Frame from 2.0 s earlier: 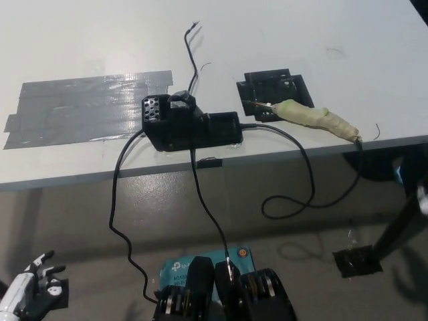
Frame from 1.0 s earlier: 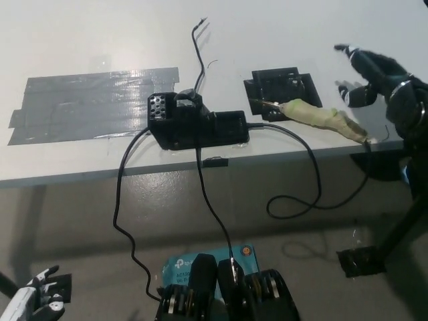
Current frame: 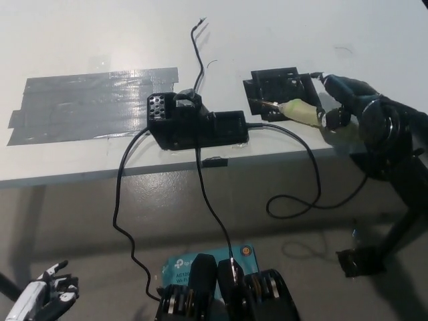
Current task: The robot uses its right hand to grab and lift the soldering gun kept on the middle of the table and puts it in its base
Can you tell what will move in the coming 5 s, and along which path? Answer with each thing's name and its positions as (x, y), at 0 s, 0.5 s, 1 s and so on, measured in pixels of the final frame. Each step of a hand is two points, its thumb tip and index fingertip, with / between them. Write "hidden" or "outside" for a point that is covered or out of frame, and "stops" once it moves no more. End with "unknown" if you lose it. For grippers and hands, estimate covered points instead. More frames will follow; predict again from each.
tape-wrapped soldering iron: (318, 118) (319, 118) (315, 117) (291, 120) (288, 120) (288, 120) (288, 119) (289, 113) (297, 110) (321, 114) (332, 90)
left robot hand: (74, 294)/(68, 262) (80, 282)/(71, 257) (88, 269)/(75, 253) (92, 268)/(84, 263) (93, 266)/(87, 267) (97, 263)/(90, 260) (99, 260)/(92, 256) (107, 260)/(102, 257) (117, 266)/(112, 261) (115, 259)/(111, 259) (116, 258)/(112, 259)
right robot hand: (320, 111)/(310, 75) (312, 129)/(309, 91) (330, 137)/(323, 101) (313, 141)/(305, 107) (311, 142)/(304, 109) (307, 143)/(298, 107) (302, 141)/(293, 107) (301, 136)/(293, 99) (307, 133)/(300, 98) (331, 134)/(323, 102) (343, 106)/(336, 80)

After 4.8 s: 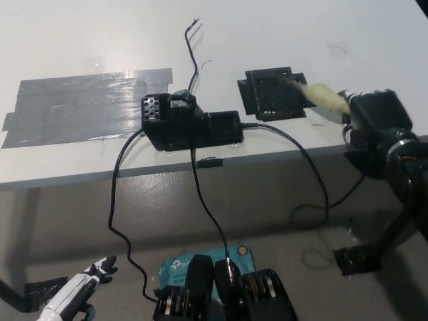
tape-wrapped soldering iron: (337, 104) (326, 69) (291, 78) (266, 85) (275, 85) (269, 88) (268, 90) (263, 92) (255, 91) (243, 86) (232, 84)
left robot hand: (115, 257)/(112, 258) (117, 261)/(113, 261) (116, 261)/(113, 262) (116, 261)/(112, 262) (116, 260)/(113, 261) (119, 256)/(116, 257) (124, 252)/(120, 253) (130, 249)/(126, 248) (135, 245)/(132, 243) (144, 242)/(143, 240) (153, 242)/(152, 237)
right robot hand: (346, 120)/(340, 94) (338, 86)/(331, 58) (311, 95)/(291, 65) (293, 102)/(261, 71) (305, 101)/(270, 71) (299, 103)/(264, 73) (298, 105)/(265, 77) (295, 106)/(260, 79) (287, 103)/(252, 78) (275, 95)/(240, 73) (263, 91)/(229, 70)

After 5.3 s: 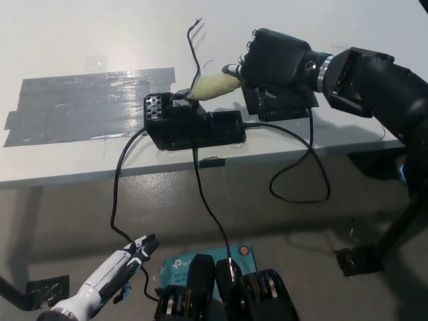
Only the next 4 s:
tape-wrapped soldering iron: (227, 83) (223, 86) (216, 85) (211, 84) (213, 83) (216, 84) (218, 89) (231, 80) (228, 79)
left robot hand: (158, 242)/(155, 235) (163, 241)/(158, 234) (166, 242)/(161, 235) (166, 243)/(161, 236) (166, 245)/(160, 238) (165, 248)/(160, 242) (162, 251)/(157, 245) (138, 270)/(132, 267) (130, 272)/(125, 270)
right robot hand: (257, 89)/(223, 70) (252, 92)/(219, 74) (246, 91)/(213, 71) (241, 91)/(202, 64) (241, 94)/(196, 57) (240, 96)/(202, 54) (237, 101)/(204, 57) (279, 100)/(242, 43) outside

